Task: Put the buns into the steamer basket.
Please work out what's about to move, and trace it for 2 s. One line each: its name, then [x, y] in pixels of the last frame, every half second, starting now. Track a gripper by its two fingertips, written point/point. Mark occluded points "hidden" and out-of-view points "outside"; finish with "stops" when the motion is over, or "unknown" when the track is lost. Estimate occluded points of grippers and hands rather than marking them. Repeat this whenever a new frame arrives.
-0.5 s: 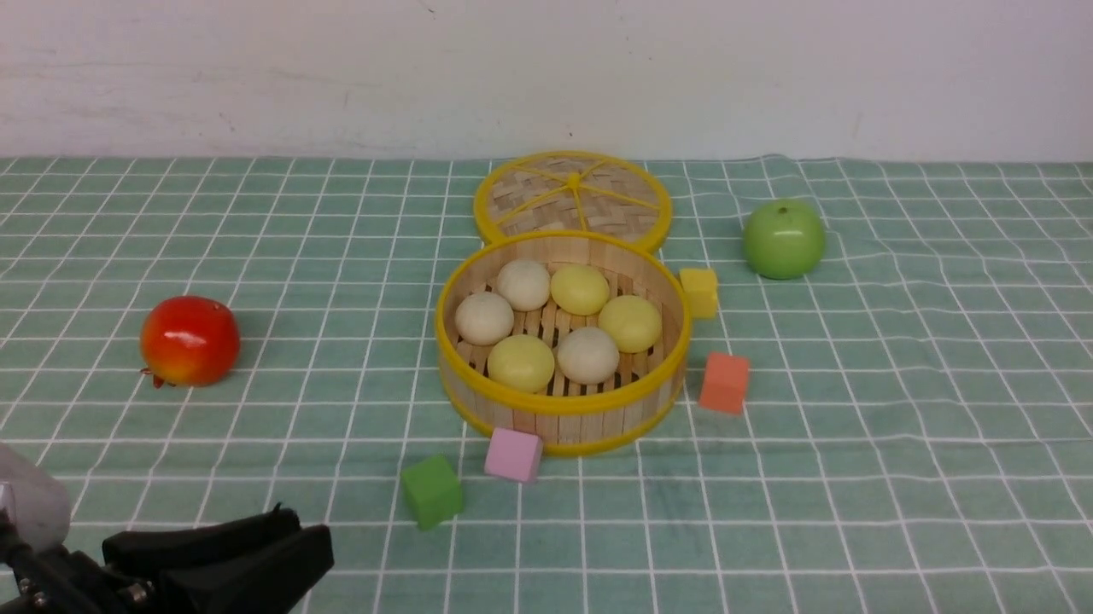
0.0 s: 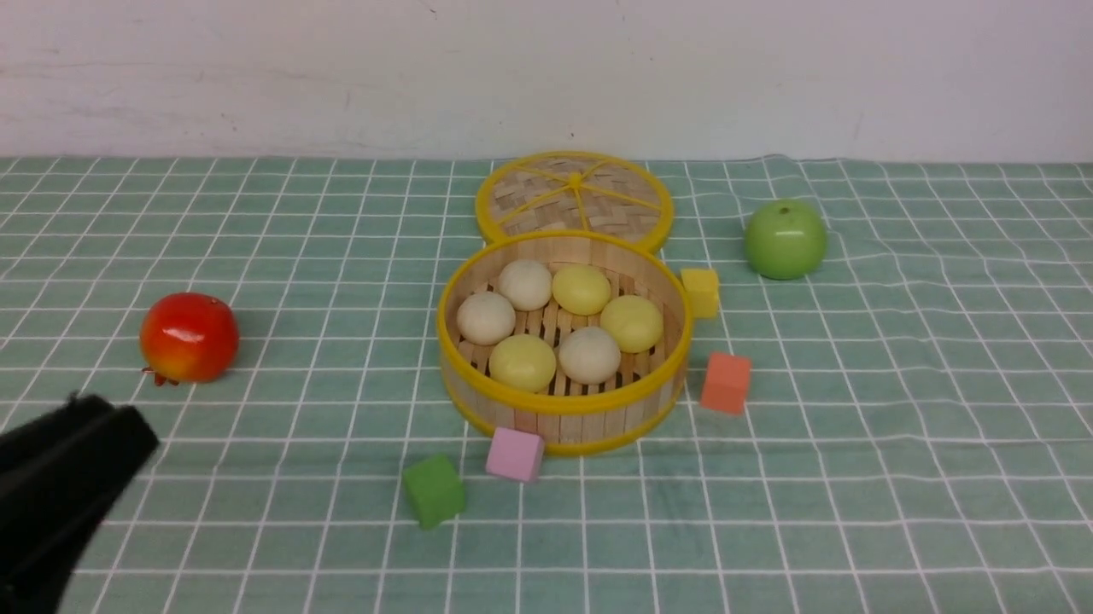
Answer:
robot's left gripper: [105, 408]/[135, 416] outside outside stops

